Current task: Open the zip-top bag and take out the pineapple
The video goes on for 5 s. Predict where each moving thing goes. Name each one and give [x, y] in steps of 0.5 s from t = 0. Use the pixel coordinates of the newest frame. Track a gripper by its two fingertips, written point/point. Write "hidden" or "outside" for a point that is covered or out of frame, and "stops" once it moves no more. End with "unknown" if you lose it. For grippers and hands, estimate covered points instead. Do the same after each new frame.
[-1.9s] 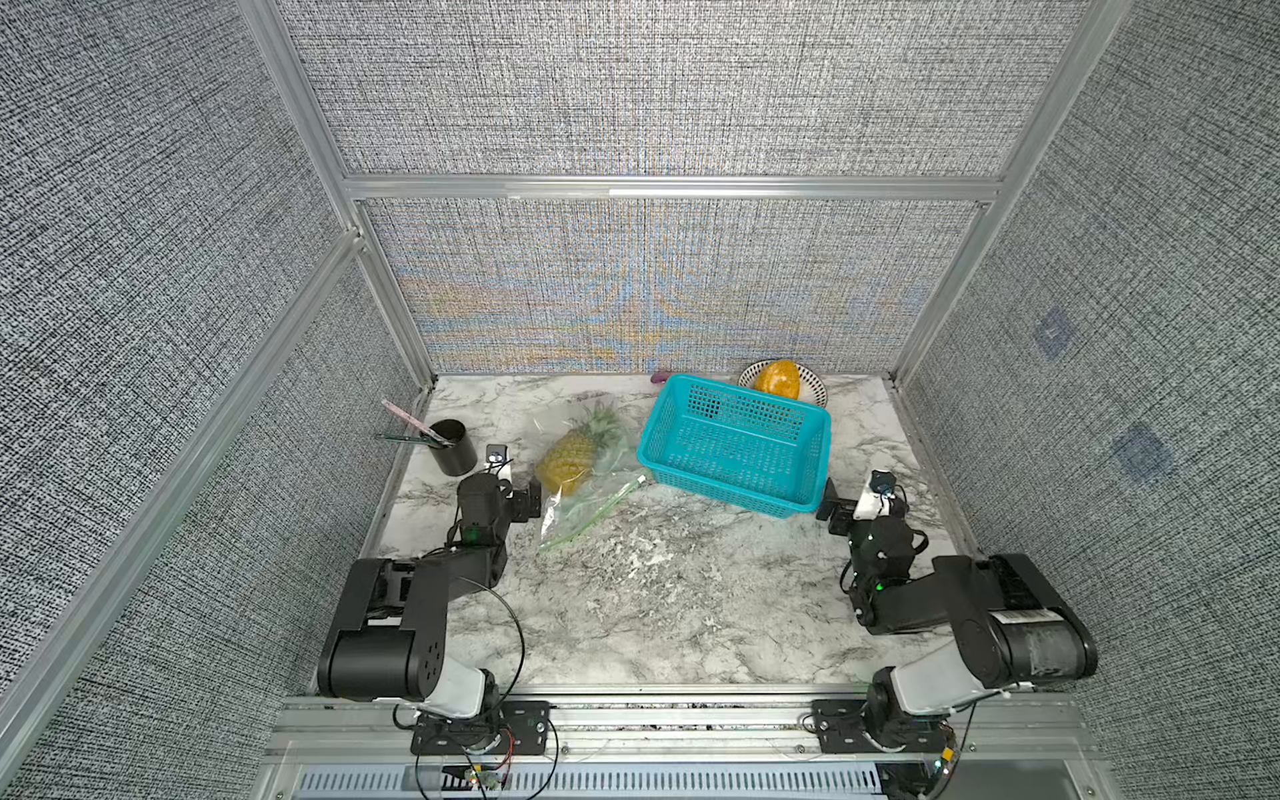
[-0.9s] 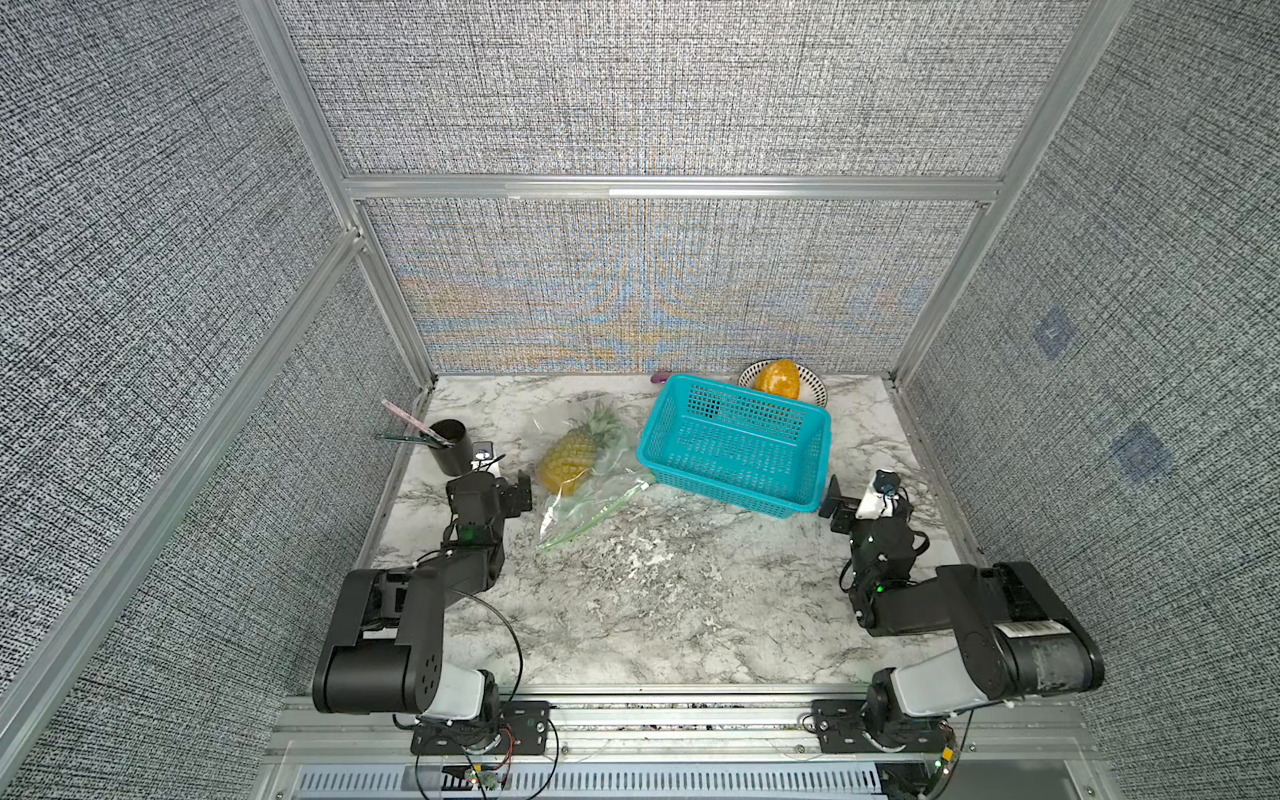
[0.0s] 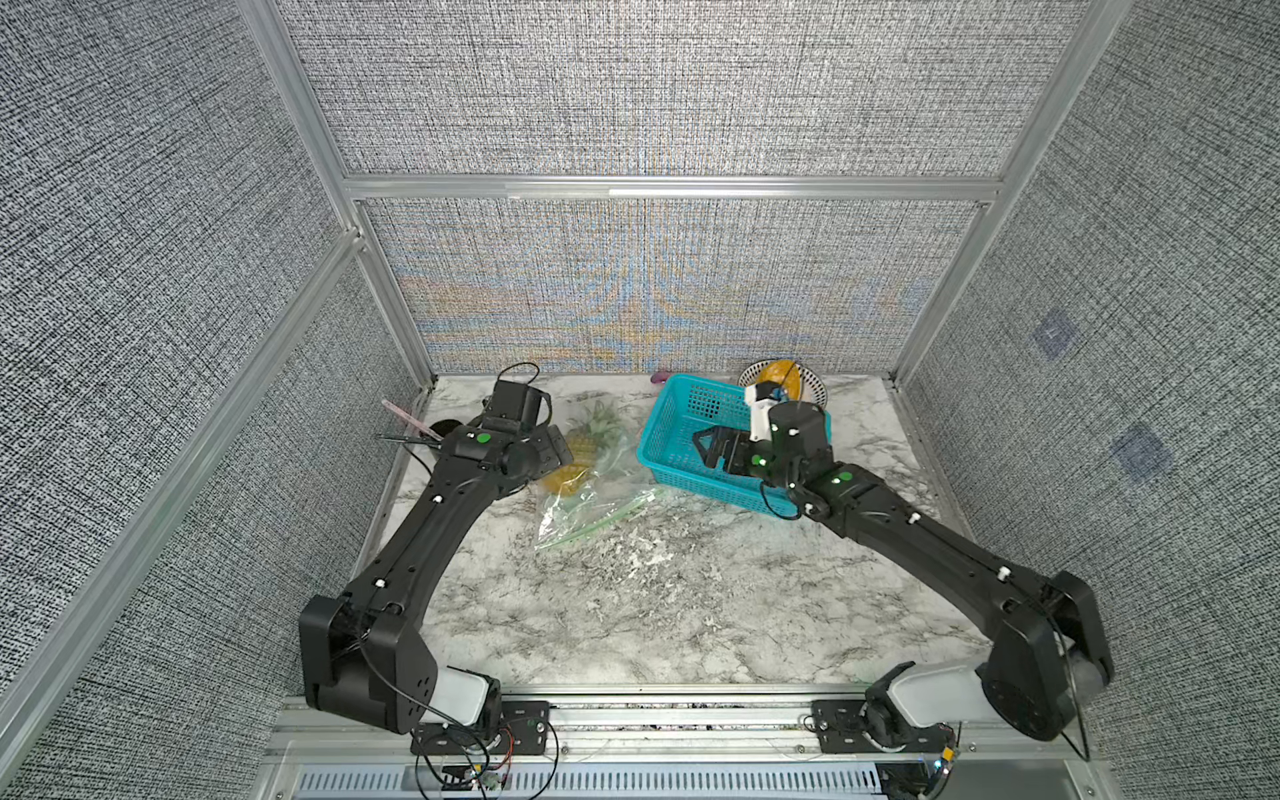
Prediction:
robot's left gripper: [514, 477]/[560, 452] [532, 508]/[575, 478] [541, 507]/[578, 481] [546, 525]/[578, 489] [585, 536]/[603, 494] [604, 521]/[615, 485] [605, 508]/[611, 492] [614, 496]/[616, 494] [607, 514]/[608, 512] stops
robot's right gripper: [694, 436]/[734, 443] [646, 484]/[674, 494] [639, 486]/[665, 498] [630, 480]/[643, 487] [631, 487]/[635, 490] [622, 489]/[623, 489] [617, 487]/[618, 488] [620, 492]/[621, 495] [626, 502]/[629, 508] stops

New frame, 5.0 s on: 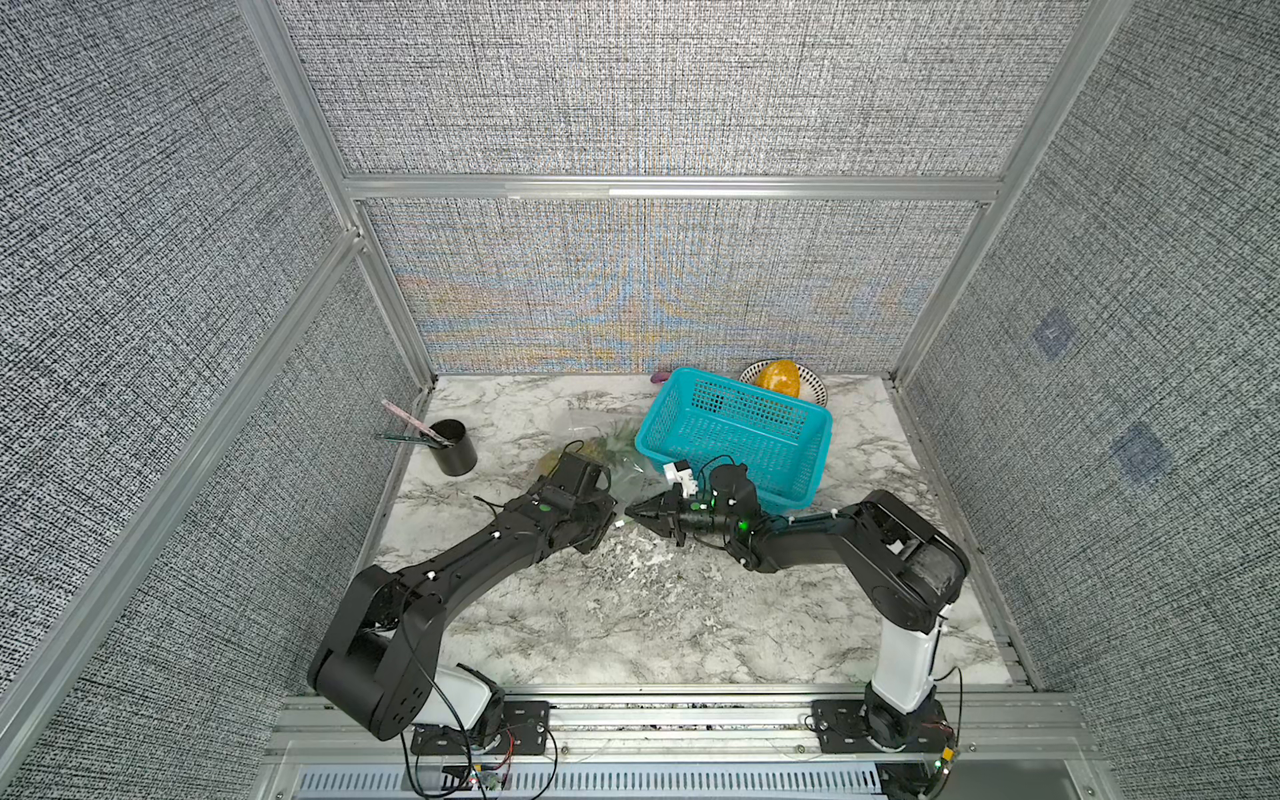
pineapple: [584, 460] [586, 460] [586, 462] [586, 462] [586, 462] [586, 463] [586, 467] [585, 473] [581, 481] [576, 485] [571, 489]
clear zip-top bag: [592, 466] [594, 466] [593, 466] [591, 467] [590, 468] [591, 469] [594, 473] [594, 482] [594, 492] [592, 499] [591, 507]
robot's left gripper: [608, 520]/[612, 513] [595, 542]/[606, 513] [602, 528]/[608, 508] [604, 528]/[607, 513] [605, 520]/[606, 514] [601, 521]/[602, 515] [596, 529]/[597, 523] [578, 539]/[580, 533] [561, 549]/[563, 543] [536, 572]/[538, 566] [537, 567]/[550, 537]

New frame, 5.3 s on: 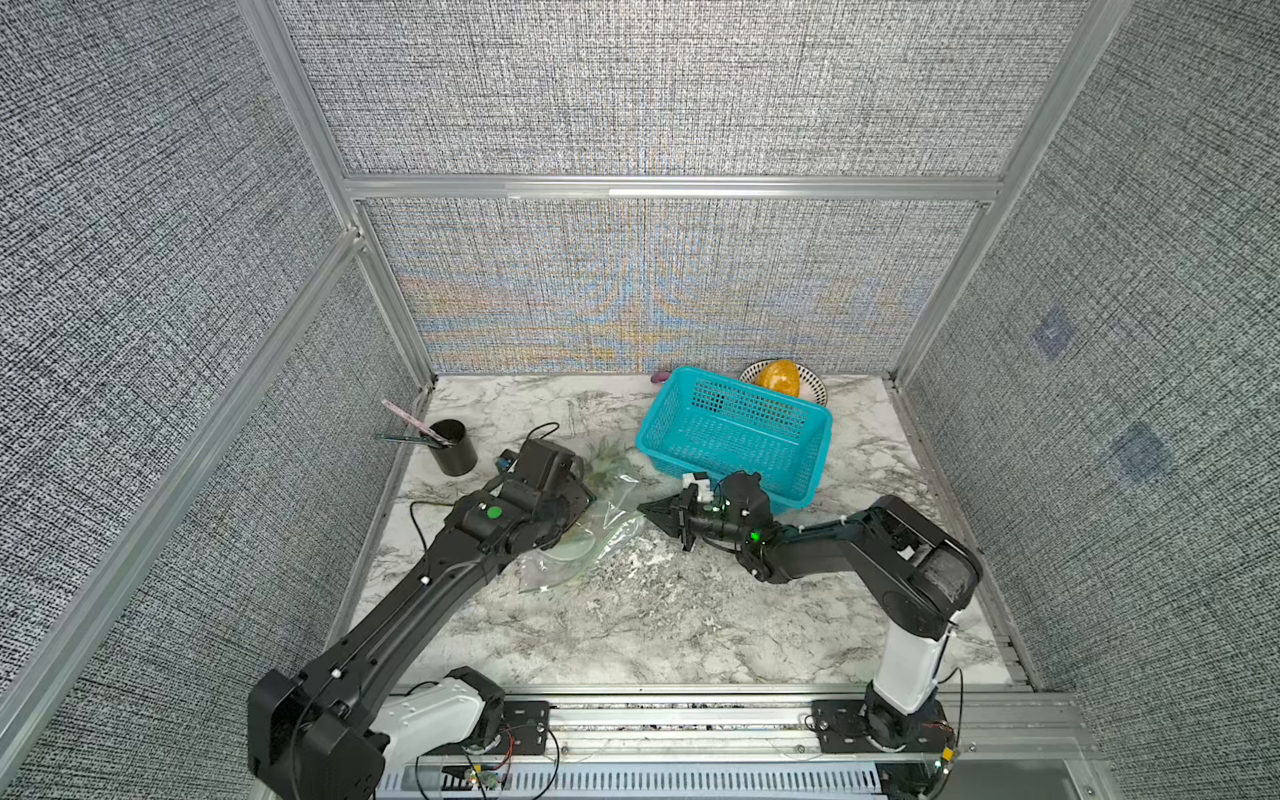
robot's left gripper: [563, 517]/[587, 490] [586, 522]/[618, 502] [597, 537]/[632, 523] [586, 523]/[620, 508] [571, 513]/[604, 496] [554, 484]/[587, 469] [560, 476]/[592, 465] [549, 479]/[582, 470] [550, 488]/[582, 479] [552, 477]/[584, 466] [575, 492]/[609, 482]
robot's right gripper: [639, 506]/[639, 507] [658, 505]/[658, 506] [664, 507]/[682, 526] [644, 514]/[668, 526] [631, 518]/[655, 531] [642, 517]/[659, 527] [643, 520]/[654, 527] [647, 516]/[658, 524] [637, 516]/[647, 523] [643, 516]/[644, 516] [638, 503]/[647, 510]

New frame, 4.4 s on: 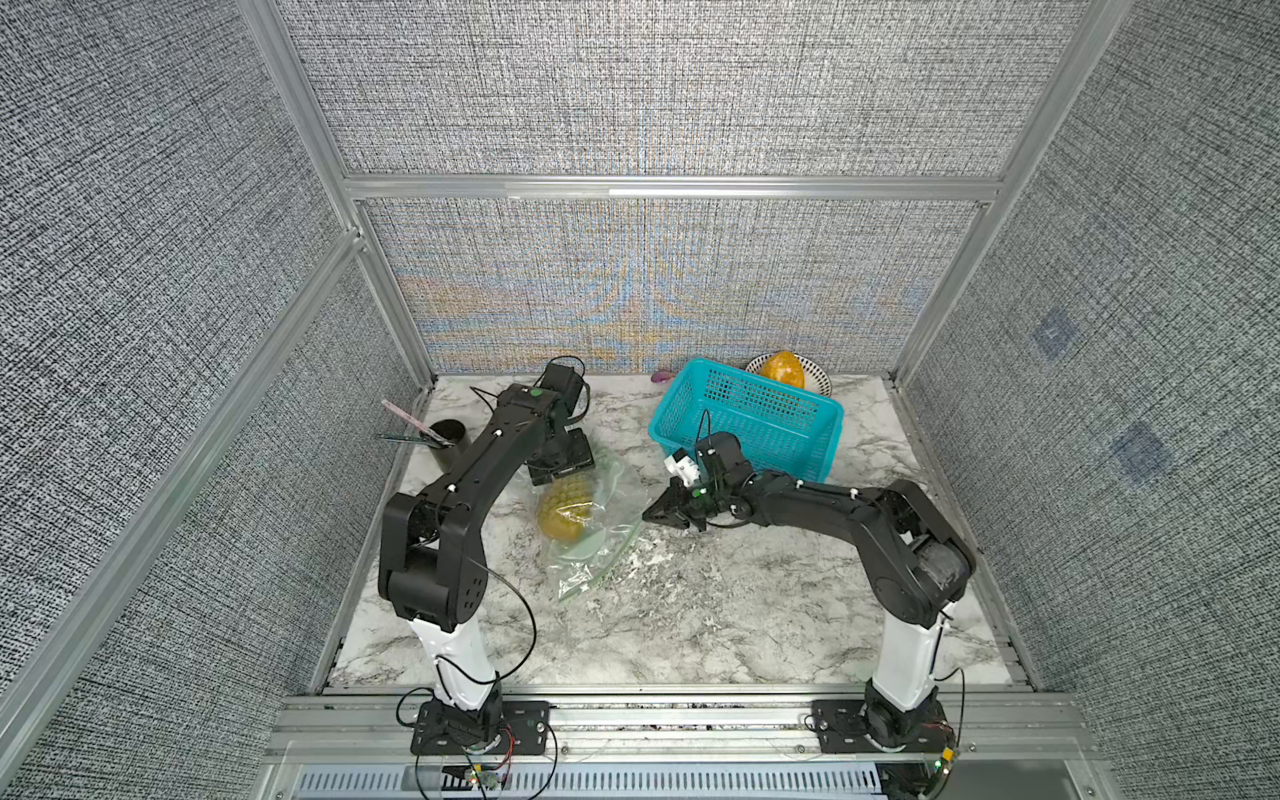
robot's left gripper: [552, 479]/[584, 468] [575, 486]/[609, 477] [580, 491]/[613, 481] [583, 495]/[617, 486] [581, 495]/[616, 487] [548, 481]/[581, 473] [543, 480]/[575, 472] [548, 487]/[579, 479] stops

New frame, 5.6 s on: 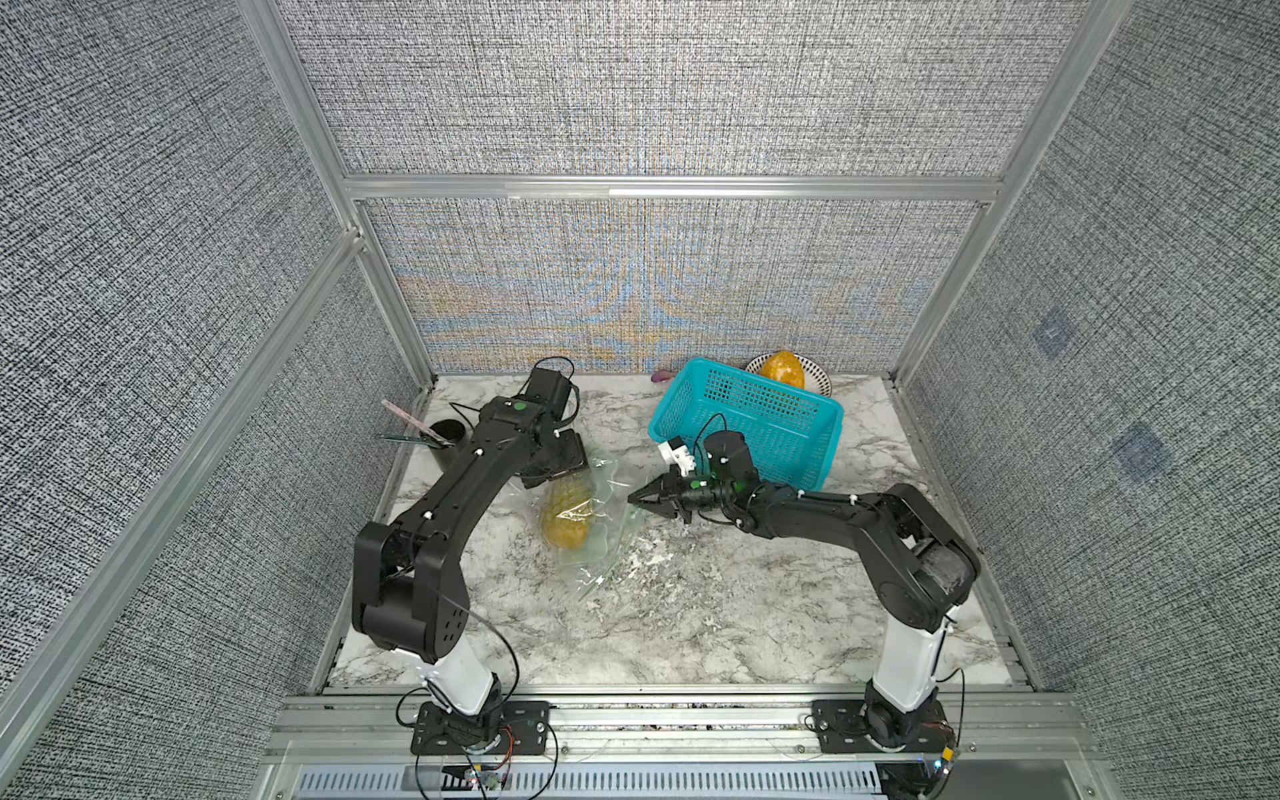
robot's left gripper: [546, 477]/[580, 465] [581, 491]/[622, 489] [589, 510]/[629, 514] [593, 508]/[617, 512] [594, 506]/[618, 509] [606, 504]/[612, 505] [607, 498]/[608, 498] [617, 493]/[619, 493] [625, 486]/[627, 486] [637, 486]/[638, 486] [638, 491]/[640, 491]

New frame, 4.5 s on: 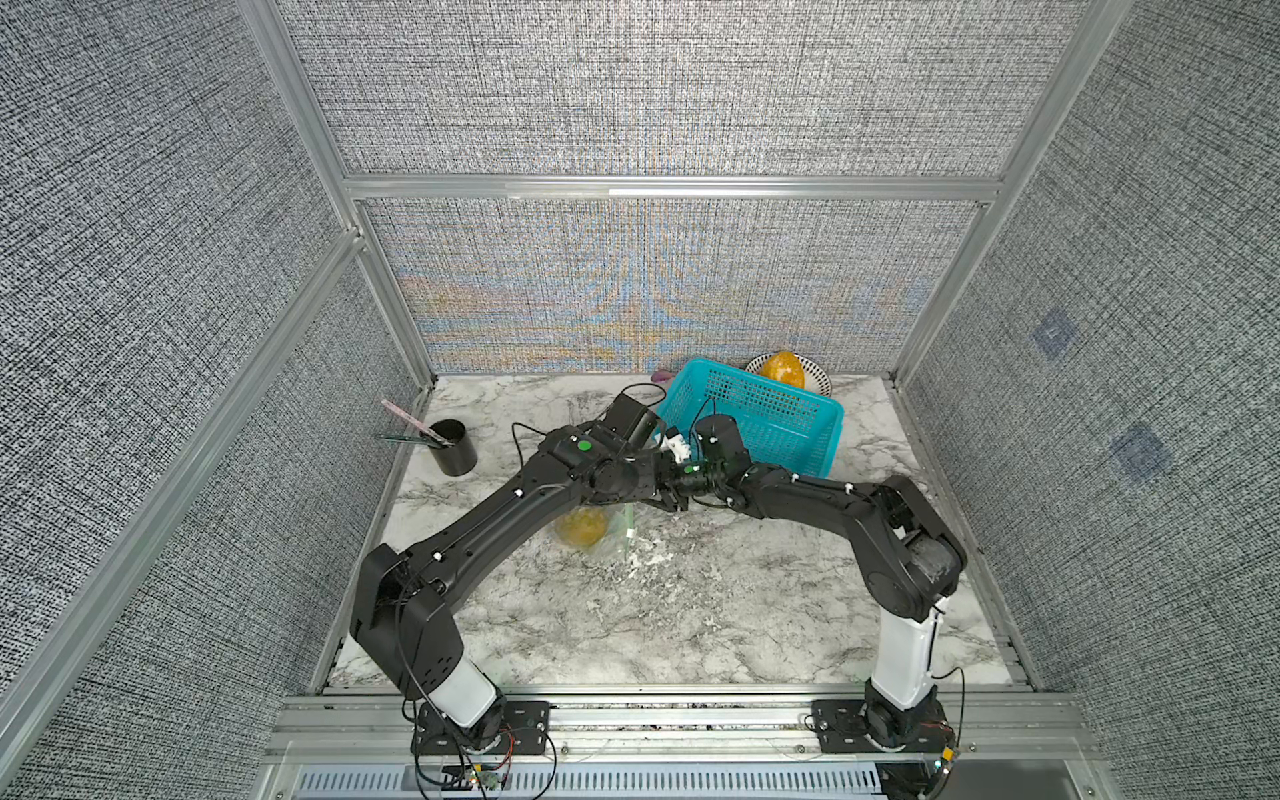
robot's right gripper: [620, 480]/[631, 495] [606, 489]/[618, 506] [601, 493]/[613, 512] [614, 504]/[620, 520] [623, 502]/[629, 514] [640, 500]/[651, 510] [643, 491]/[662, 504] [637, 494]/[660, 505] [638, 493]/[654, 501] [662, 499]/[664, 500] [668, 486]/[691, 493]

